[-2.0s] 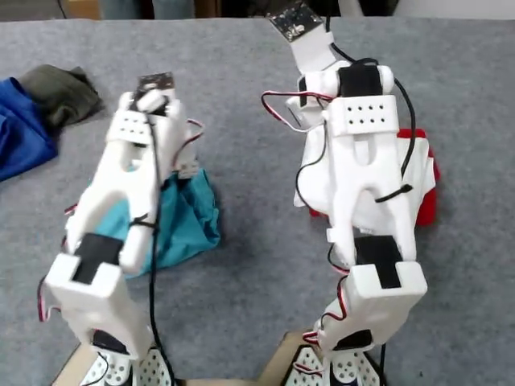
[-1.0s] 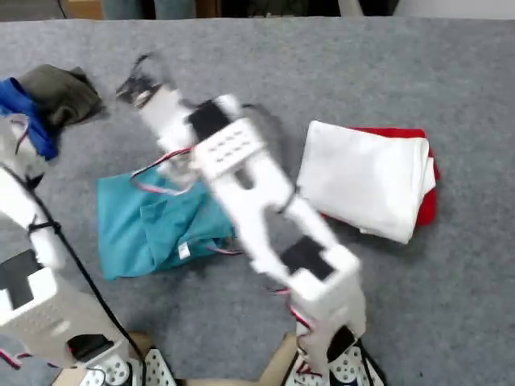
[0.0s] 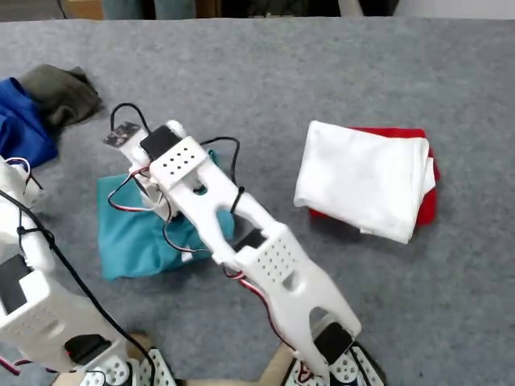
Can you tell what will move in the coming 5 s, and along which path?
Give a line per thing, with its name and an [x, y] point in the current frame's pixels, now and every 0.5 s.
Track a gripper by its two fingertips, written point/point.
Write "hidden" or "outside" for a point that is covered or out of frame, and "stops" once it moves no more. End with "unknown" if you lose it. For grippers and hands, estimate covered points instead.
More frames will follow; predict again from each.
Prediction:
teal T-shirt: [164, 217] [163, 217] [165, 217] [167, 216] [167, 216] [165, 219] [164, 220] [163, 215] [230, 201] [315, 185] [370, 189]
left gripper: [11, 217]/[32, 208] [19, 212]/[41, 204] [57, 194]/[81, 192] [99, 213]/[110, 208] [61, 195]/[80, 191] [20, 206]/[42, 200] [10, 212]/[31, 204] [10, 213]/[31, 204] [7, 211]/[28, 202] [4, 208]/[24, 199] [0, 189]/[12, 183]
right gripper: [164, 215]/[179, 209] [222, 231]/[232, 225] [223, 223]/[235, 215] [219, 217]/[229, 211] [220, 209]/[231, 204] [182, 231]/[203, 221] [168, 248]/[188, 238] [172, 230]/[183, 225] [242, 214]/[251, 211] [329, 200]/[338, 199] [378, 189]/[388, 189]

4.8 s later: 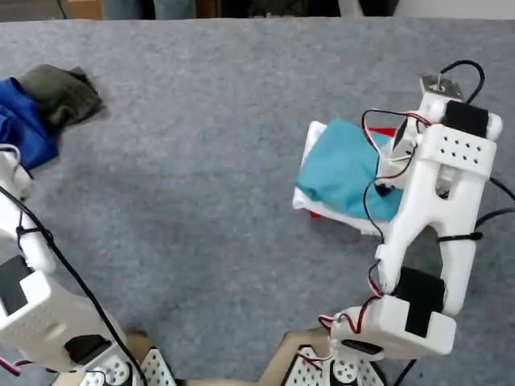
teal T-shirt: [366, 175] [371, 190] [372, 191] stops
blue printed T-shirt: [18, 133] [18, 134] [18, 136] [34, 143] [115, 191] [133, 203] [133, 204] [132, 205] [132, 209] [134, 211] [147, 200]
left gripper: [2, 206]/[22, 197] outside outside [21, 126]/[29, 125] [132, 245]/[164, 213] outside outside outside outside outside outside
right gripper: [381, 191]/[389, 191] [370, 180]/[384, 181] [355, 166]/[378, 167] [356, 154]/[378, 155] [344, 139]/[365, 139] [297, 151]/[318, 150] [243, 171]/[263, 167] [188, 190]/[208, 184] [182, 232]/[198, 225] [194, 260]/[205, 253] [227, 211]/[243, 205]

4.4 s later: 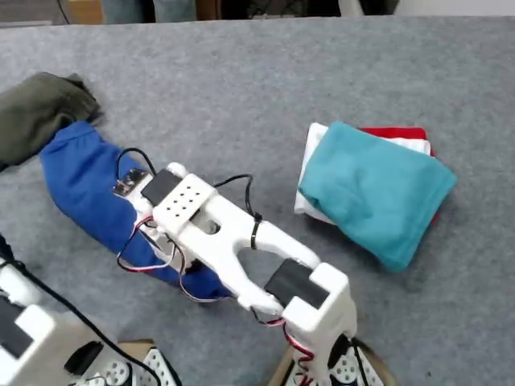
blue printed T-shirt: [131, 213] [145, 203] [158, 192] [161, 190] [139, 179] [103, 160] [95, 150] [183, 174] [207, 177] [211, 176] [214, 175]
left gripper: outside outside [0, 258]/[13, 252] outside outside outside outside [14, 266]/[33, 255] [81, 222]/[114, 212] [140, 210]/[160, 196] [178, 206]/[191, 190]
right gripper: [188, 270]/[198, 262] [221, 220]/[235, 214] [254, 171]/[273, 166] [167, 203]/[188, 191] [100, 194]/[118, 181] [66, 145]/[78, 134] [70, 115]/[78, 108] [204, 157]/[213, 153] [240, 166]/[249, 163] [244, 164]/[253, 161] [246, 163]/[255, 160]

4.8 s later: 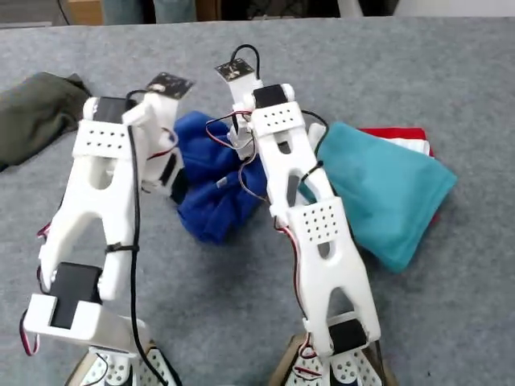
blue printed T-shirt: [213, 175] [214, 176] [215, 176] [216, 176] [216, 176] [216, 177] [215, 177] [191, 180] [115, 205] [93, 215] [108, 219]
left gripper: [175, 203]/[188, 187] [182, 211]/[195, 195] [188, 219]/[201, 202] [195, 227]/[208, 209] [196, 230]/[210, 214] [197, 234]/[212, 220] [181, 220]/[191, 212] [134, 205]/[140, 199] outside outside outside
right gripper: [246, 163]/[255, 160] [246, 163]/[255, 160] [246, 163]/[255, 160] [246, 163]/[255, 160] [247, 162]/[256, 159] [248, 162]/[257, 158] [246, 157]/[263, 152] [246, 133]/[268, 126] [177, 160]/[198, 150] [161, 184]/[174, 176] [186, 184]/[195, 178]

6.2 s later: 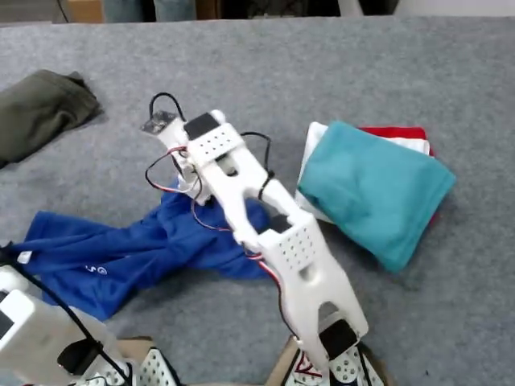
blue printed T-shirt: [138, 245] [146, 240] [145, 242] [143, 247] [142, 256] [142, 261] [142, 261] [140, 242] [136, 196] [133, 150] [138, 160]
right gripper: [204, 205]/[214, 199] [237, 209]/[248, 201] [251, 243]/[265, 232] [232, 235]/[244, 226] [257, 261]/[269, 251] [242, 252]/[258, 241] [188, 214]/[205, 206] [187, 183]/[199, 179] [198, 101]/[211, 97] [209, 18]/[222, 15] [253, 8]/[272, 2]

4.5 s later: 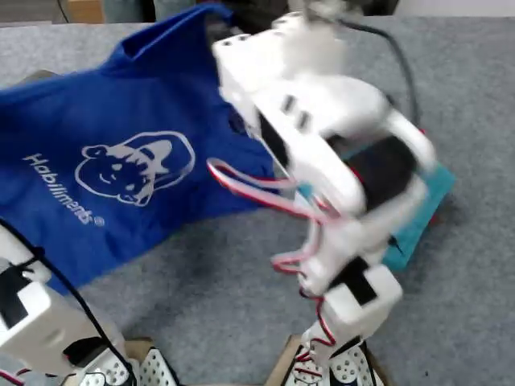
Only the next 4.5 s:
blue printed T-shirt: [133, 150] [138, 160] [134, 166] [126, 160] [130, 194] [130, 199] [128, 202] [126, 203] [126, 192] [126, 175]
left gripper: outside outside outside outside [4, 178]/[9, 173] [20, 228]/[27, 222] [9, 239]/[18, 233] outside outside [12, 158]/[21, 151]
right gripper: [209, 18]/[222, 15] [253, 8]/[272, 2] [224, 9]/[238, 5] [186, 32]/[196, 28] [193, 122]/[202, 117] [219, 177]/[228, 172] [238, 218]/[250, 209] [228, 186]/[246, 177] [210, 142]/[227, 134] [195, 114]/[206, 107]

